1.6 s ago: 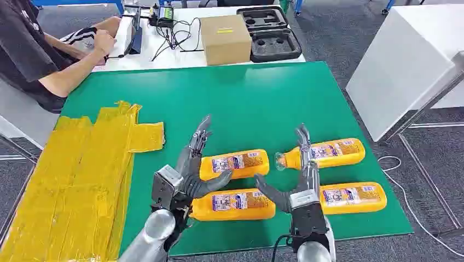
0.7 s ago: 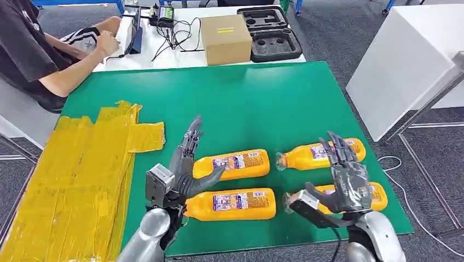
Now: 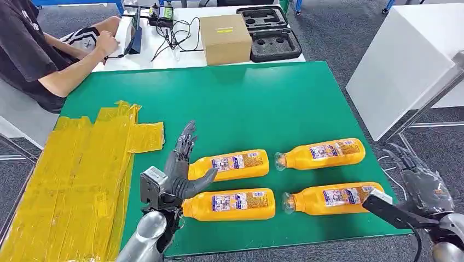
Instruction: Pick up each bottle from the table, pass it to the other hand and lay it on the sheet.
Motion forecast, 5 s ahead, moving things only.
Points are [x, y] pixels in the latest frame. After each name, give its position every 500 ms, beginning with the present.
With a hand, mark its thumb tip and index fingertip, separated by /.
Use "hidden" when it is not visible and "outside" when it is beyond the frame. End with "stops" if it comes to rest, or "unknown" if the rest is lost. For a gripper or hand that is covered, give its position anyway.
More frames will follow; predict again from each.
orange bottle: [337, 199] [337, 199] [337, 199] [337, 199] [336, 200] [336, 207] [334, 205] [318, 164] [349, 140] [285, 132] [241, 134]
left robot hand: [216, 169]/[194, 122] [217, 168]/[196, 122] [219, 166]/[198, 122] [220, 165]/[201, 122] [220, 163]/[201, 122] [218, 161]/[198, 120] [215, 161]/[196, 120] [215, 161]/[195, 121] [220, 163]/[201, 122] [238, 154]/[219, 103] [251, 150]/[233, 92]
right robot hand: [374, 196]/[383, 149] [368, 198]/[376, 158] [363, 199]/[368, 166] [357, 200]/[361, 175] [351, 208]/[352, 179] [355, 216]/[358, 192] [352, 214]/[355, 187] [339, 185]/[336, 154] [341, 172]/[368, 148] [281, 165]/[307, 141] [241, 168]/[263, 138]
human hand on the left: [116, 38]/[120, 43] [116, 38]/[120, 43] [116, 38]/[120, 43] [116, 38]/[120, 43] [116, 38]/[120, 43] [116, 38]/[120, 43] [116, 38]/[120, 43] [116, 38]/[120, 43] [116, 38]/[120, 43] [116, 38]/[120, 43] [116, 35]/[125, 33]

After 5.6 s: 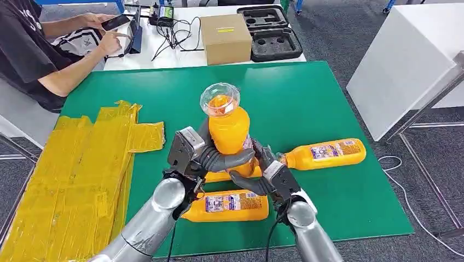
orange bottle: [231, 134] [228, 136] [225, 137] [202, 128] [175, 123] [148, 126] [138, 132] [126, 140] [122, 146] stops
left robot hand: [254, 152]/[240, 109] [249, 153]/[246, 111] [245, 153]/[239, 114] [222, 142]/[203, 108] [194, 137]/[175, 104] [164, 142]/[161, 103] [157, 144]/[153, 109] [146, 148]/[140, 117] [143, 153]/[137, 123] [143, 157]/[136, 128] [145, 155]/[138, 124]
right robot hand: [231, 173]/[254, 140] [228, 177]/[249, 143] [225, 178]/[245, 143] [234, 182]/[255, 132] [251, 181]/[279, 122] [275, 175]/[316, 118] [283, 173]/[329, 118] [287, 168]/[333, 114] [284, 166]/[330, 112] [281, 164]/[326, 111] [280, 161]/[324, 109]
human hand on the left: [117, 35]/[128, 36] [115, 33]/[121, 32] [115, 34]/[119, 33] [115, 35]/[119, 38] [115, 36]/[119, 42] stops
human hand on the right: [104, 28]/[117, 16] [104, 27]/[120, 17] [118, 23]/[124, 16] outside outside outside outside outside outside outside outside

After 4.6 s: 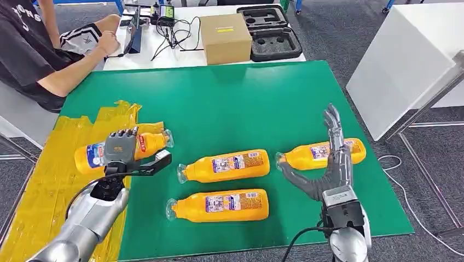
orange bottle: [123, 150] [124, 146] [124, 146] [124, 146] [124, 147] [125, 161] [126, 157] [126, 157] [126, 157] [126, 152] [126, 141]
left robot hand: [143, 157]/[136, 128] [146, 155]/[138, 123] [149, 154]/[139, 119] [153, 153]/[139, 116] [159, 151]/[140, 111] [185, 145]/[159, 100] [187, 150]/[162, 105] [195, 155]/[173, 110] [195, 153]/[174, 109] [196, 151]/[175, 108] [198, 149]/[177, 106]
right robot hand: [281, 164]/[326, 111] [280, 161]/[324, 109] [280, 160]/[323, 109] [279, 159]/[322, 110] [279, 160]/[321, 111] [308, 154]/[340, 111] [344, 156]/[356, 111] [361, 169]/[367, 135] [353, 161]/[358, 130] [346, 157]/[349, 130] [340, 160]/[339, 139]
human hand on the left: [115, 37]/[119, 43] [115, 37]/[119, 43] [115, 37]/[119, 43] [115, 37]/[119, 43] [115, 37]/[119, 43] [115, 37]/[119, 43] [115, 37]/[119, 43] [115, 37]/[119, 43] [112, 90]/[106, 102] [109, 121]/[100, 139] [109, 120]/[105, 144]

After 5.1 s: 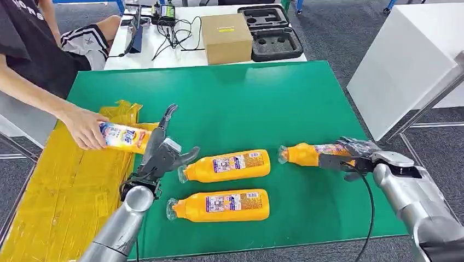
orange bottle: [126, 138] [145, 97] [164, 56] [167, 48] stops
orange bottle: [325, 155] [326, 150] [328, 144] [317, 130] [281, 122] [251, 130] [251, 114] [245, 114] [228, 122] [205, 134] [196, 134]
left robot hand: [199, 148]/[177, 106] [199, 152]/[177, 110] [199, 156]/[177, 114] [206, 158]/[186, 114] [222, 153]/[208, 105] [229, 148]/[222, 98] [239, 156]/[228, 106] [236, 156]/[224, 104] [231, 153]/[220, 101] [225, 150]/[215, 98] [218, 148]/[216, 110]
right robot hand: [339, 161]/[337, 140] [338, 159]/[341, 139] [337, 157]/[346, 138] [325, 153]/[337, 124] [291, 150]/[308, 114] [268, 156]/[281, 116] [254, 145]/[269, 113] [246, 147]/[261, 115] [233, 153]/[244, 119] [218, 162]/[221, 124] [210, 163]/[211, 124]
human hand on the left: [109, 119]/[106, 145] [136, 96]/[140, 115] [162, 73]/[174, 85] [139, 47]/[148, 54] [120, 33]/[125, 38] [115, 33]/[120, 38] [117, 35]/[123, 41] stops

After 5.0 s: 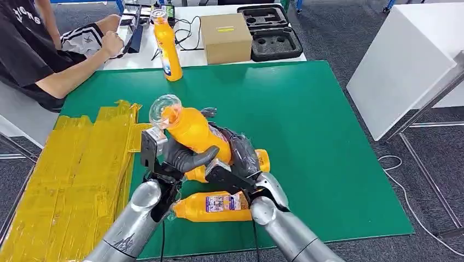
orange bottle: [196, 134] [193, 135] [176, 120] [158, 104] [135, 102] [116, 122] [108, 139] [110, 142] [117, 142] [122, 141] [124, 139]
left robot hand: [218, 148]/[216, 110] [215, 149]/[206, 120] [188, 138]/[179, 104] [160, 126]/[153, 87] [143, 120]/[139, 84] [130, 132]/[128, 105] [123, 145]/[121, 124] [124, 149]/[124, 128] [128, 149]/[131, 126] [136, 148]/[137, 119] [151, 143]/[142, 103]
right robot hand: [210, 163]/[211, 124] [207, 164]/[204, 121] [214, 163]/[216, 114] [222, 162]/[228, 107] [239, 154]/[246, 97] [256, 148]/[261, 94] [263, 146]/[266, 95] [265, 144]/[269, 95] [266, 141]/[271, 94] [268, 139]/[273, 94] [269, 140]/[278, 96]
human hand on the left: [117, 35]/[123, 41] [117, 35]/[123, 41] [117, 35]/[123, 41] [117, 35]/[123, 41] [117, 35]/[123, 41] [117, 35]/[123, 41] [117, 35]/[123, 41] [117, 35]/[123, 41] [117, 35]/[123, 41] [117, 51]/[118, 60] [115, 91]/[108, 105]

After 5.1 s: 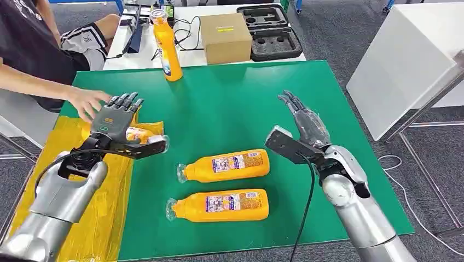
orange bottle: [124, 138] [125, 140] [120, 102] [126, 87] [129, 81] [122, 75] [108, 59] [101, 56] [125, 52] [136, 50] [136, 50]
orange bottle: [226, 166] [226, 166] [226, 166] [226, 166] [226, 166] [226, 166] [226, 165] [226, 159] [228, 130] [231, 113] [225, 118]
left robot hand: [154, 142]/[143, 100] [178, 138]/[173, 88] [181, 143]/[183, 98] [184, 144]/[187, 99] [186, 144]/[189, 99] [187, 144]/[190, 99] [188, 144]/[191, 100] [188, 145]/[190, 101] [186, 147]/[189, 104] [185, 148]/[190, 104] [188, 145]/[188, 104]
right robot hand: [270, 140]/[278, 96] [259, 150]/[263, 114] [252, 163]/[253, 130] [248, 170]/[251, 138] [243, 173]/[247, 141] [238, 172]/[243, 142] [238, 174]/[242, 146] [241, 169]/[246, 144] [246, 146]/[251, 121] [252, 136]/[257, 109] [242, 149]/[250, 117]
human hand on the left: [115, 99]/[106, 114] [107, 123]/[110, 138] [104, 87]/[112, 108] [112, 59]/[119, 60] [116, 55]/[123, 55] [109, 69]/[120, 85] [95, 64]/[114, 77] [95, 65]/[116, 76] [119, 63]/[140, 73] [129, 59]/[148, 69] [121, 47]/[130, 54]

